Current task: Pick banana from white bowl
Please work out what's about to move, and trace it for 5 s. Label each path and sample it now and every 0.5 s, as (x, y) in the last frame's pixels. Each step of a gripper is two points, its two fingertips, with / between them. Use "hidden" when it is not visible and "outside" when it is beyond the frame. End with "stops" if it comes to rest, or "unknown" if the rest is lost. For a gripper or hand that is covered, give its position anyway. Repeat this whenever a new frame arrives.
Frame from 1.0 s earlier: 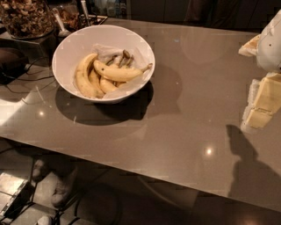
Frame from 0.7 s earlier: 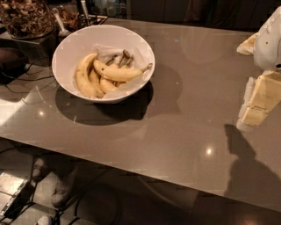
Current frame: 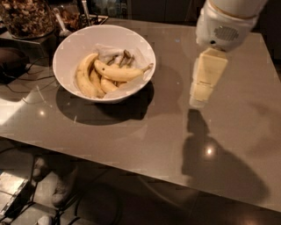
robot gripper with yellow fingers: (196, 106)/(203, 42) (169, 99)/(174, 39) (155, 91)/(161, 34) (136, 83)/(142, 32) (117, 76)/(123, 29) (114, 80)/(120, 36) (112, 85)/(118, 45) (113, 88)/(118, 50) (114, 88)/(119, 55) (118, 84)/(120, 66) (119, 83)/(120, 67)

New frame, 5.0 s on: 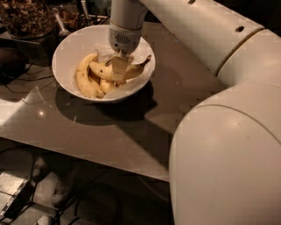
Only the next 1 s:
yellow banana with dark spot: (119, 71) (128, 76) (137, 81)
robot gripper with yellow fingers: (119, 83)/(120, 67) (129, 88)/(130, 72) (139, 94)/(140, 77)

